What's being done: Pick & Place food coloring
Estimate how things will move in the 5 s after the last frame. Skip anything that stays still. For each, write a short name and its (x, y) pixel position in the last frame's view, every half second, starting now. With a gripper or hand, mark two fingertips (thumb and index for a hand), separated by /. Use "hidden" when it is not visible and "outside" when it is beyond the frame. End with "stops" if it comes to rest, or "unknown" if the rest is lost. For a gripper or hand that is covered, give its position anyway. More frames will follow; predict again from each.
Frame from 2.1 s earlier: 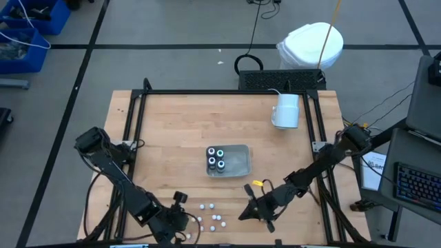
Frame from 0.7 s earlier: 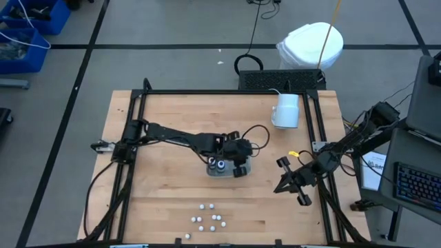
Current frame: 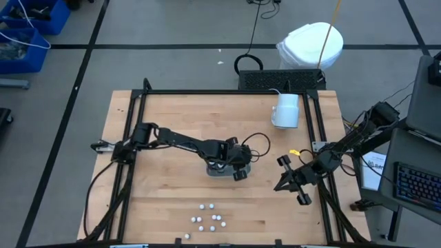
robot's left gripper: (245, 158)/(245, 161) (244, 159)/(245, 162) (244, 159)/(245, 164) (249, 155)/(251, 165) (229, 145)/(230, 155) (180, 143)/(180, 146) (180, 178)/(180, 178) (169, 158)/(169, 158) (173, 159)/(173, 160) (177, 155)/(177, 155) (177, 146)/(177, 146)
robot's right gripper: (274, 190)/(274, 190) (274, 190)/(274, 190) (274, 190)/(274, 190) (274, 190)/(274, 190) (274, 190)/(274, 190) (273, 191)/(273, 191) (260, 177)/(260, 177) (256, 175)/(256, 175) (256, 175)/(256, 175) (242, 181)/(242, 181) (210, 204)/(210, 204)

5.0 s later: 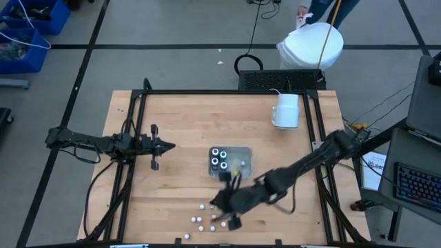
white trash bin lid: (313, 43) (313, 43) (313, 43) (313, 43) (313, 43) (313, 43) (313, 43) (313, 38) (313, 23) (313, 39) (313, 43)
hand on the left: (304, 16)/(299, 19) (300, 19)/(295, 23) (308, 19)/(304, 23) (340, 25)/(338, 30) (349, 48)/(348, 54) (334, 56)/(338, 61) (332, 52)/(335, 57) (334, 42)/(338, 47) (329, 16)/(334, 21) (353, 10)/(352, 17) outside
hand on the right: outside outside outside (379, 2)/(382, 7) (388, 4)/(389, 12) (384, 8)/(383, 17) (379, 9)/(378, 18) (375, 8)/(374, 18) (350, 21)/(349, 32) (368, 5)/(371, 10) outside
robot's right gripper: (210, 204)/(210, 204) (203, 242)/(203, 242) (209, 247)/(208, 245) (218, 237)/(217, 229) (223, 230)/(222, 222) (224, 227)/(224, 220) (221, 229)/(221, 222) (221, 229)/(221, 222) (222, 227)/(222, 225) (229, 227)/(228, 223) (235, 187)/(236, 183)

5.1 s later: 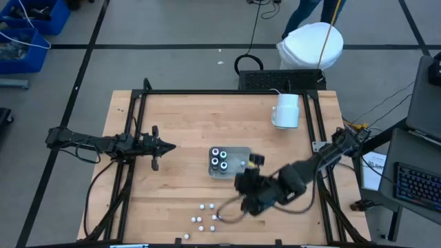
robot's right gripper: (236, 179)/(236, 176) (234, 157)/(235, 154) (232, 153)/(233, 150) (230, 156)/(230, 154) (234, 157)/(235, 155) (234, 159)/(236, 157) (237, 160)/(238, 158) (236, 161)/(238, 158) (235, 160)/(238, 155) (236, 162)/(237, 159) (247, 177)/(247, 177)

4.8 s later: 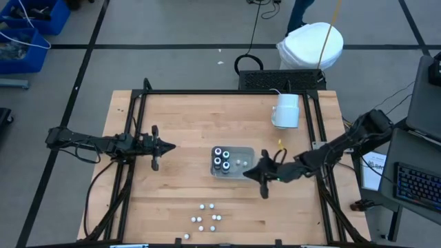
robot's left gripper: (177, 146)/(177, 147) (177, 147)/(177, 147) (176, 139)/(176, 139) (177, 151)/(177, 151) (179, 161)/(179, 161) (187, 184)/(187, 185) (188, 242)/(188, 242) outside (195, 242)/outside (188, 233)/(188, 241) (186, 233)/(186, 240)
robot's right gripper: (242, 174)/(243, 173) (251, 178)/(251, 178) (251, 179)/(251, 179) (251, 179)/(251, 179) (250, 176)/(250, 176) (250, 176)/(250, 176) (253, 187)/(253, 187) stops

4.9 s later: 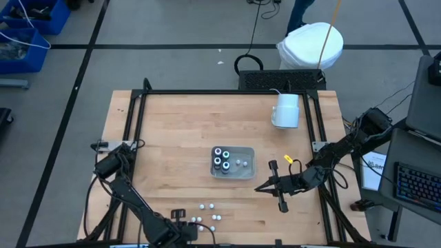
robot's left gripper: (187, 233)/(186, 240) (186, 231)/(186, 243) (192, 237)/outside (192, 239)/outside (192, 235)/outside (191, 234)/(188, 247) (191, 233)/(188, 246) (192, 232)/(189, 245) (192, 234)/(190, 247) (191, 237)/(190, 243) (185, 231)/(184, 235)

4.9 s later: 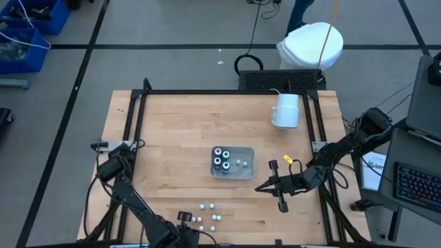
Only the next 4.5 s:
robot's left gripper: (188, 236)/(188, 239) (184, 222)/(183, 225) (200, 208)/(200, 212) (232, 190)/(232, 194) (249, 168)/(249, 172) (248, 163)/(248, 166) (243, 163)/(243, 166) (243, 162)/(243, 165) (243, 161)/(243, 167) (246, 155)/(243, 170)
robot's right gripper: (254, 190)/(254, 190) (254, 190)/(254, 190) (254, 190)/(254, 190) (255, 190)/(255, 190) (263, 200)/(263, 200) (270, 208)/(270, 208) stops

